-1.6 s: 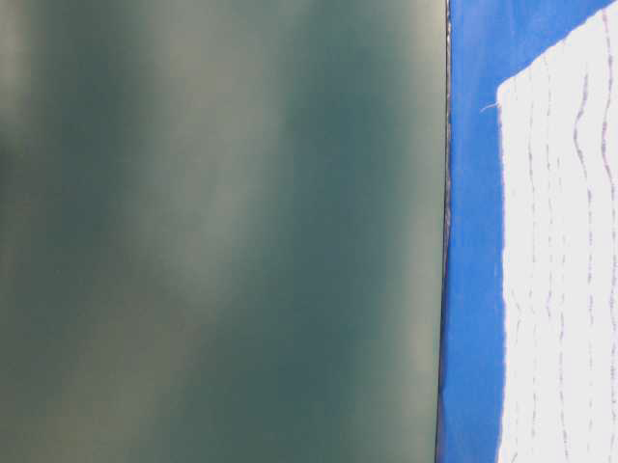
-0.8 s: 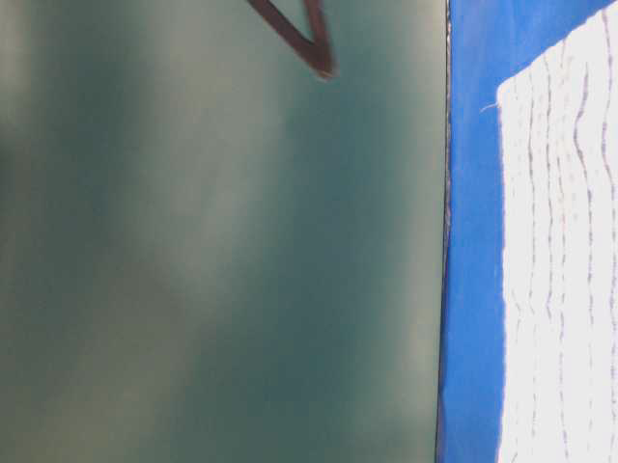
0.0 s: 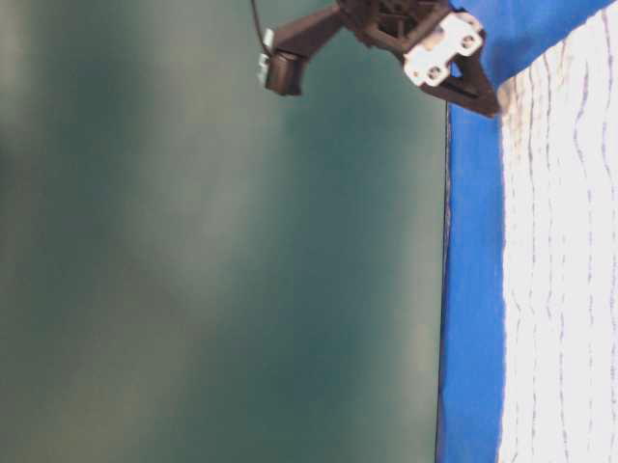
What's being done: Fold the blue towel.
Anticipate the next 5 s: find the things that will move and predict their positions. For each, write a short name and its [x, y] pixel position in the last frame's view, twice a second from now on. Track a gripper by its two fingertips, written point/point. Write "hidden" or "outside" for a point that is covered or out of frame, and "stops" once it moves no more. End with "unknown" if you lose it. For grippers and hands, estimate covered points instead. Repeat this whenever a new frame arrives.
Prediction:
white towel with blue stripes: [564, 253] [563, 254] [562, 256] [550, 253] [538, 251] [545, 246] [558, 239] [572, 236] [588, 236] stops
robot's right gripper: [491, 123]/[469, 98] [506, 123]/[491, 106] [502, 122]/[493, 112] [455, 123]/[448, 112] [436, 124]/[430, 113] [409, 105]/[402, 99] [474, 50]/[463, 56] [510, 21]/[496, 31] [543, 16]/[514, 34] [487, 55]/[462, 58] [484, 64]/[461, 58]

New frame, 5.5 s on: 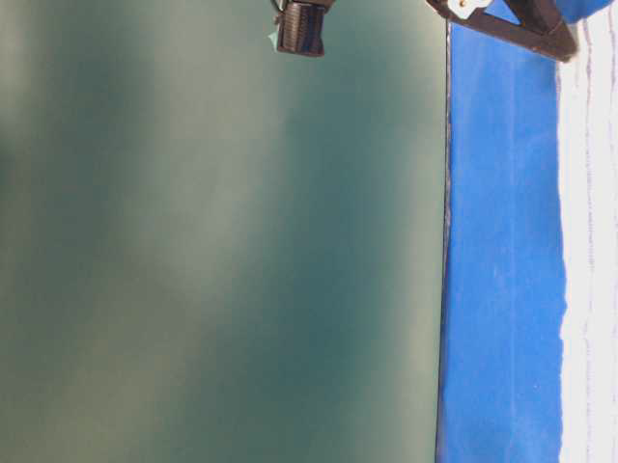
white towel with blue stripes: [591, 236] [591, 237] [588, 239] [559, 235] [495, 251] [487, 275] [492, 271] [492, 190] [499, 92] [528, 99] [547, 187]
robot's left gripper: outside outside outside outside outside outside [412, 387]/[414, 392] [419, 174]/[422, 175] outside [567, 80]/[577, 77] [588, 183]/[596, 183]
robot's right gripper: [572, 61]/[536, 50] [572, 58]/[554, 54] [584, 56]/[569, 54] [442, 61]/[435, 60] [350, 51]/[349, 50] [330, 89]/[330, 83] [313, 174]/[310, 164] [291, 233]/[288, 221] [309, 151]/[305, 141] [362, 202]/[355, 191] [368, 231]/[361, 220]

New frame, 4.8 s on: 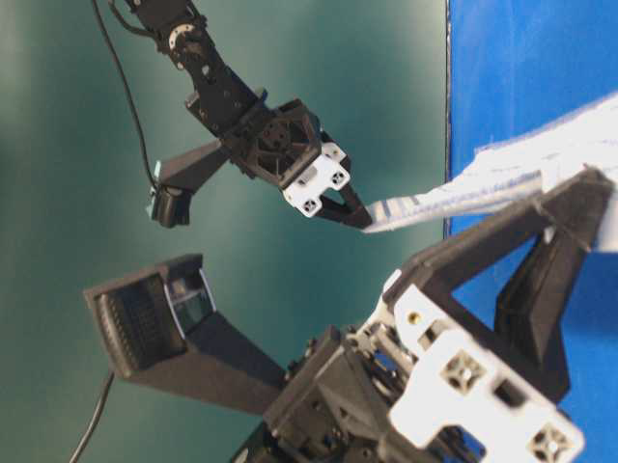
white towel with blue stripes: [546, 178] [548, 200] [551, 221] [552, 230] [552, 230] [552, 230] [552, 230] [552, 230] [552, 230] [551, 230] [541, 227]
robot's left gripper: [587, 178]/[596, 178] [581, 184]/outside [481, 268]/[521, 293] [292, 359]/[295, 388] [246, 413]/[244, 438] [266, 402]/[268, 425] [331, 328]/[345, 306] [427, 298]/[447, 261] [457, 291]/[480, 254] [469, 273]/[472, 269] [464, 268]/[467, 264]
robot's right gripper: [359, 229]/[352, 218] [365, 231]/[358, 220] [326, 230]/[312, 207] [275, 149]/[267, 134] [261, 64]/[261, 80] [279, 77]/[277, 93] [330, 151]/[322, 128] [443, 173]/[425, 140] [474, 176]/[454, 143] [486, 175]/[479, 162] [471, 174]/[464, 161]

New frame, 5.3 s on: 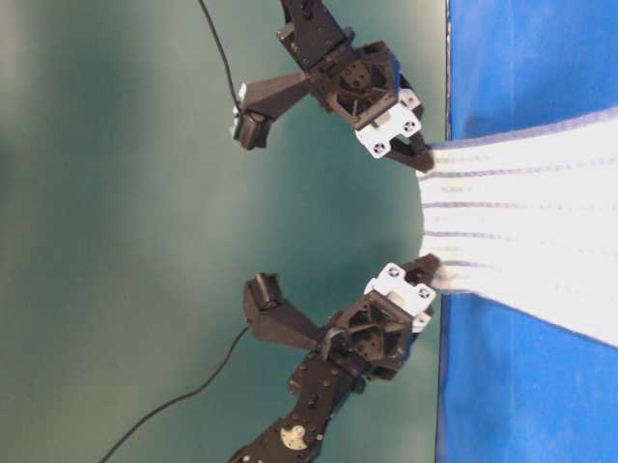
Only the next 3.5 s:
white towel with blue stripes: [533, 224] [523, 225] [518, 228] [543, 225] [569, 223] [579, 224] stops
robot's left gripper: [425, 260]/[427, 257] [407, 268]/[410, 265] [407, 291]/[411, 290] [493, 306]/[499, 308] [569, 312]/[576, 315] [600, 311]/[616, 316] [528, 329]/[582, 356] outside
robot's right gripper: [425, 171]/[419, 157] [408, 173]/[403, 160] [409, 173]/[401, 166] [491, 145]/[475, 148] [571, 125]/[548, 133] [606, 140]/[580, 146] [551, 116]/[505, 137] outside/[279, 12]

